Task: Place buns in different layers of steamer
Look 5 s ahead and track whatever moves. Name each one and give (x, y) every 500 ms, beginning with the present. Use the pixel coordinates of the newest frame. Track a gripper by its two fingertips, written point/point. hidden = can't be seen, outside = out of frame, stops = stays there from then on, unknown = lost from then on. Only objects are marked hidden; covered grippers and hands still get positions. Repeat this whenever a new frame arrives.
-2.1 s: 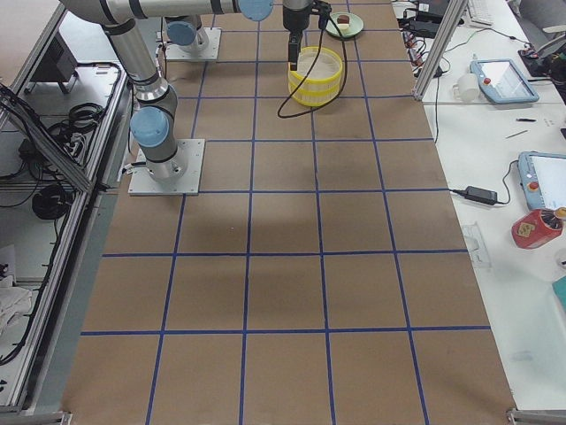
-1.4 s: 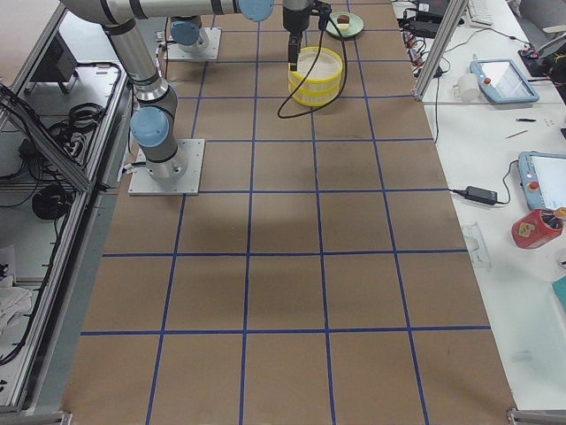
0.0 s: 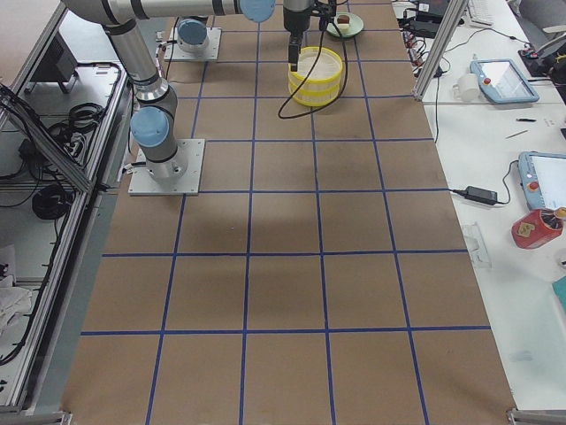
white bun: (342, 27) (342, 27) (342, 27) (342, 27) (342, 27) (342, 27) (340, 20) (335, 11) hidden hidden hidden
robot's left gripper: (328, 15)/(330, 25) (334, 21)/(335, 29) (336, 24)/(338, 32) (339, 24)/(340, 32) (339, 28)/(341, 36) (340, 31)/(341, 35) (339, 27)/(339, 28) (333, 16)/(333, 17) (332, 13)/(332, 14) (331, 16)/(331, 17) (331, 19)/(331, 20)
robot's right gripper: (298, 55)/(294, 72) (298, 55)/(294, 72) (298, 55)/(294, 71) (298, 55)/(294, 72) (298, 55)/(294, 72) (298, 55)/(294, 71) (299, 56)/(295, 72) (306, 59)/(302, 73) (309, 74)/(306, 87) (309, 81)/(307, 93) (308, 87)/(308, 89)

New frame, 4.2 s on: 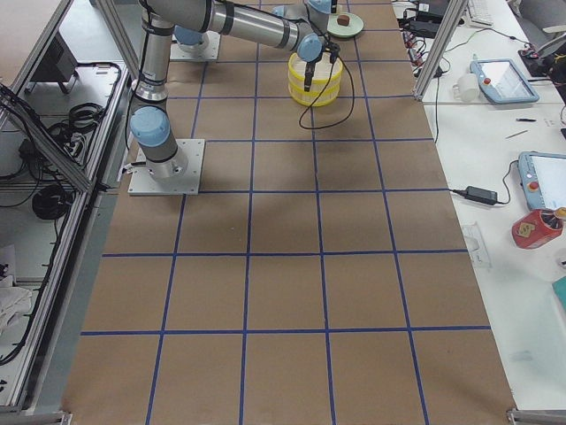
yellow upper steamer layer: (316, 71) (313, 71) (312, 69) (315, 62) (316, 69) (316, 76) (316, 78) (317, 79) (317, 83) stops
robot's left gripper: (332, 15)/(332, 16) (331, 17)/(331, 18) (331, 20)/(331, 21) (330, 20)/(330, 21) (322, 33)/(323, 34) (310, 54)/(310, 55) (309, 66)/(309, 67) (308, 76)/(308, 78) (310, 69)/(310, 77) (311, 63)/(312, 72) (318, 40)/(319, 50)
robot's right gripper: (309, 79)/(307, 91) (309, 83)/(307, 92) (308, 86)/(308, 87) (310, 79)/(310, 80) (313, 86)/(312, 87) (311, 93)/(310, 95) (310, 95)/(310, 96) (311, 96)/(310, 98) stops

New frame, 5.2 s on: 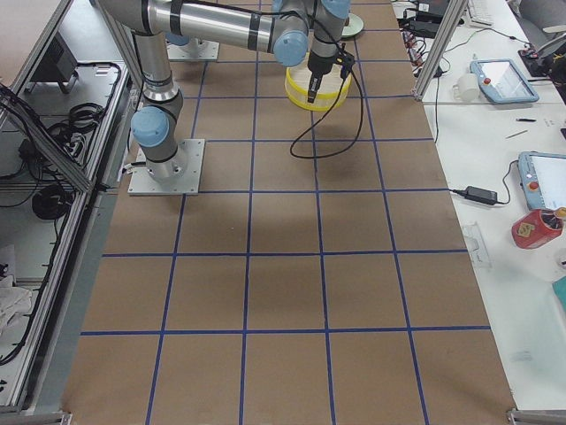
yellow upper steamer layer: (317, 85) (318, 78) (318, 70) (318, 65) (315, 67) stops
robot's left gripper: (323, 30)/(323, 39) (329, 10)/(326, 19) (330, 2)/(324, 11) (336, 2)/(328, 11) (346, 8)/(338, 18) (346, 11)/(339, 21) (344, 17)/(338, 27) (343, 20)/(338, 29) (342, 21)/(341, 24) (339, 14)/(338, 16) (334, 19)/(333, 20)
robot's right gripper: (311, 100)/(310, 102) (311, 97)/(311, 99) (314, 86)/(313, 87) (309, 81)/(309, 82) (307, 83)/(307, 84) stops

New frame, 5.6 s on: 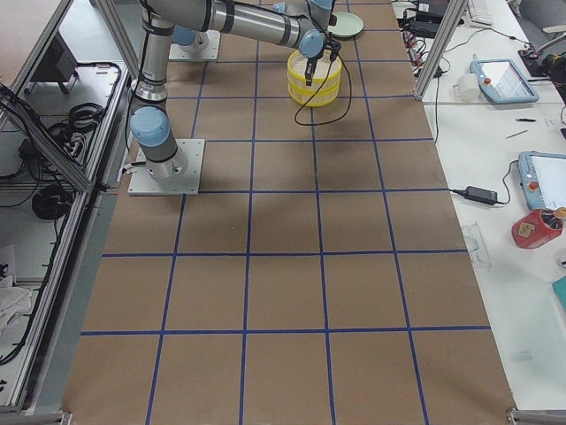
brown bun: (332, 19) hidden hidden hidden (315, 33) (313, 39) (312, 47) (314, 51) (317, 56) (317, 59) (316, 61)
robot's left gripper: (328, 24)/(328, 25) (327, 25)/(326, 26) (326, 25)/(326, 26) (324, 25)/(324, 27) (317, 30)/(316, 32) (307, 43)/(307, 44) (311, 51)/(311, 52) (317, 59)/(317, 60) (316, 62)/(316, 64) (316, 55)/(316, 65) (315, 50)/(315, 60)
robot's right gripper: (309, 85)/(309, 86) (310, 84)/(309, 88) (317, 75)/(312, 88) (318, 66)/(311, 80) (302, 58)/(296, 73) (301, 57)/(295, 73) (302, 57)/(295, 73) (302, 57)/(295, 73) (302, 57)/(296, 73) stops

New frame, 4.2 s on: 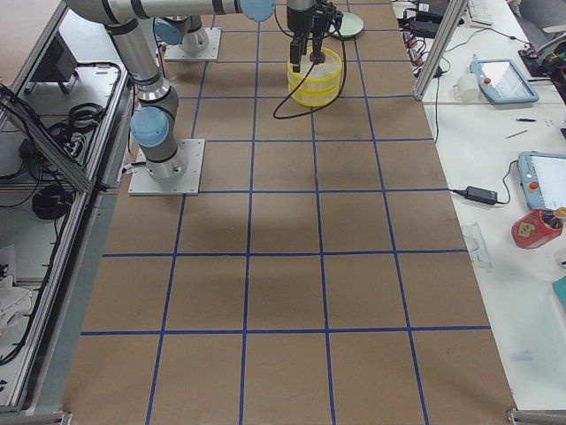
robot's left gripper: (316, 59)/(316, 65) (316, 53)/(316, 64) (313, 44)/(313, 55) (305, 16)/(306, 27) outside outside stops

